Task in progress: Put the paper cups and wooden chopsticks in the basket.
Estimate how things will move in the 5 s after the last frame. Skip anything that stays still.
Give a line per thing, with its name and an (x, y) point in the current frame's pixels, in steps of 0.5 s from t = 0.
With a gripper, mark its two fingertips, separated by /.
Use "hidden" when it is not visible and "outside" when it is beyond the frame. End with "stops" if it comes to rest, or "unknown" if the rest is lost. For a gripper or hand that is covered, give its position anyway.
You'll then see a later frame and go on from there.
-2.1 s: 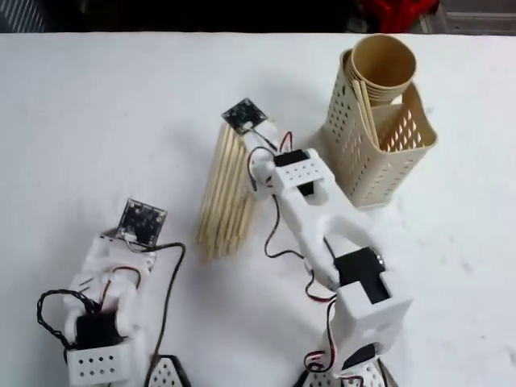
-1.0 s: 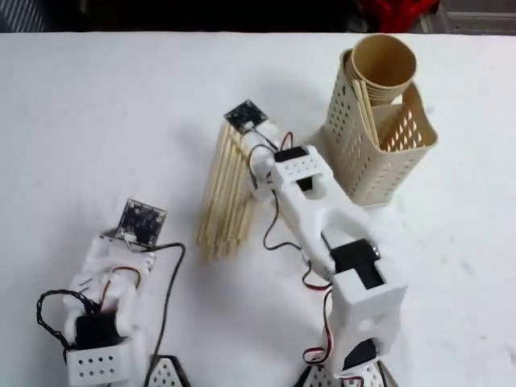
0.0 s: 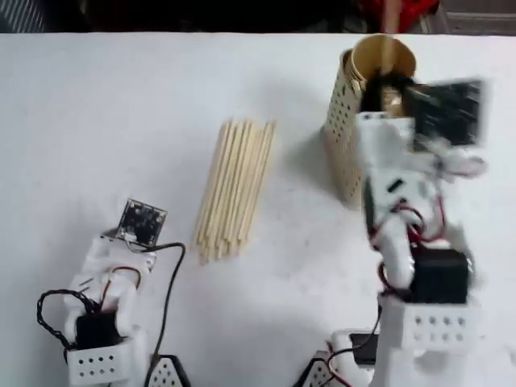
wooden chopstick: (388, 77) (416, 74) (384, 109) (377, 120) (370, 131) stops
wooden chopstick: (259, 182) (259, 182) (259, 182) (259, 182) (259, 182) (259, 182) (259, 182) (262, 181) (271, 180) (277, 182) (282, 183)
right gripper: (384, 74)/(392, 74) (415, 63)/(424, 65) (379, 108)/(388, 109) (348, 112)/(369, 108) (317, 115)/(350, 107) (260, 176)/(284, 166) (256, 192)/(274, 186) (258, 190)/(271, 187) (267, 181)/(280, 179) (273, 176)/(283, 175) (278, 171)/(284, 170)

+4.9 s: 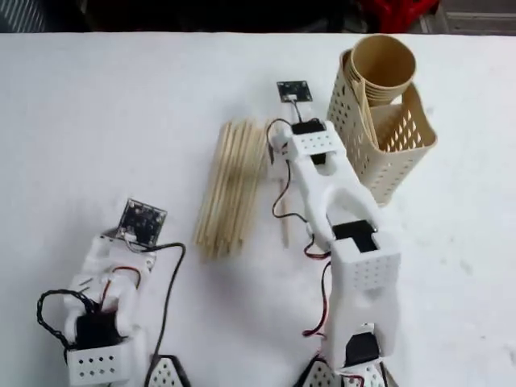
wooden chopstick: (281, 184) (285, 181) (373, 81) (400, 71) (427, 62) (426, 63) (387, 97) (368, 132) stops
right gripper: (277, 174)/(284, 173) (280, 160)/(286, 159) (368, 82)/(379, 81) (398, 62)/(410, 63) (429, 42)/(440, 44) (427, 43)/(437, 45) (393, 85)/(412, 86) (334, 144)/(367, 136) (259, 185)/(285, 172) (249, 189)/(268, 182) (255, 187)/(270, 182)

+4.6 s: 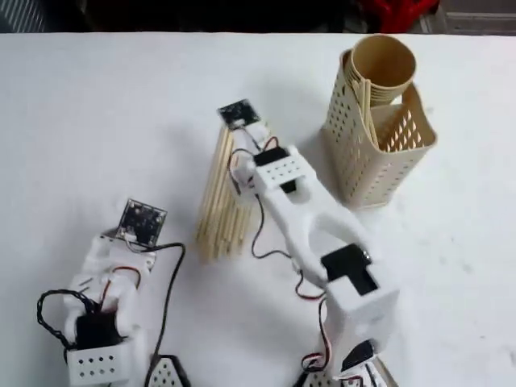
wooden chopstick: (254, 187) (260, 190) (267, 192) (290, 171) (323, 132) (365, 102) (412, 77) (405, 109) (399, 134) stops
right gripper: (249, 189)/(268, 182) (257, 187)/(270, 183) (265, 185)/(273, 183) (287, 164)/(294, 163) (319, 132)/(328, 130) (358, 109)/(367, 108) (402, 91)/(410, 93) (396, 97)/(424, 100) (301, 137)/(333, 132) (243, 175)/(265, 168) (235, 184)/(253, 177)

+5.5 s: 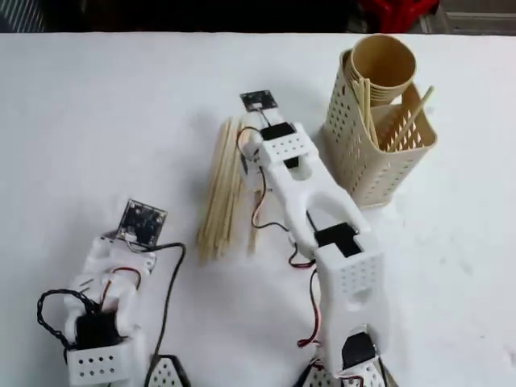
wooden chopstick: (262, 185) (266, 192) (267, 189) (269, 190) (287, 195) (289, 196) (298, 191) (333, 146) (368, 101) (393, 71) (378, 105)
right gripper: (253, 179)/(264, 176) (253, 181)/(264, 177) (260, 184)/(269, 182) (258, 182)/(272, 180) (273, 176)/(286, 172) (280, 177)/(287, 175) (289, 166)/(296, 164) (327, 119)/(334, 118) (364, 72)/(373, 72) (386, 44)/(397, 44) (343, 96)/(365, 89)

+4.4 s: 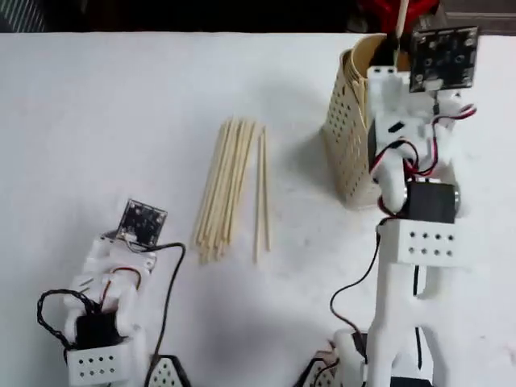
wooden chopstick: (396, 65) (381, 98) (367, 131) stops
wooden chopstick: (266, 189) (266, 189) (266, 189) (266, 189) (266, 189) (266, 189) (272, 191) (285, 167) (339, 113) (384, 78) (397, 81)
right gripper: (394, 34)/(404, 35) (351, 85)/(371, 80) (308, 137)/(339, 125) (292, 153)/(316, 144) (277, 169)/(293, 163) (261, 185)/(271, 181) (266, 184)/(272, 181) (281, 168)/(289, 165) (335, 124)/(346, 123) (382, 61)/(392, 62) (394, 70)/(403, 70)

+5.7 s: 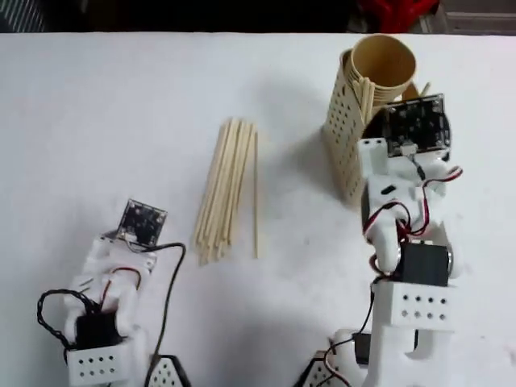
wooden chopstick: (256, 194) (256, 194) (256, 194) (257, 194) (268, 195) (298, 183) (382, 109) (423, 71) (399, 87) (384, 132) (395, 135)
right gripper: (384, 108)/(435, 102) (262, 160)/(295, 147) (252, 190)/(272, 177) (252, 191)/(266, 182) (263, 185)/(270, 183) (291, 170)/(298, 168) (378, 95)/(388, 95) (420, 60)/(430, 60) (395, 84)/(404, 85) (359, 113)/(391, 108) (303, 134)/(335, 123)

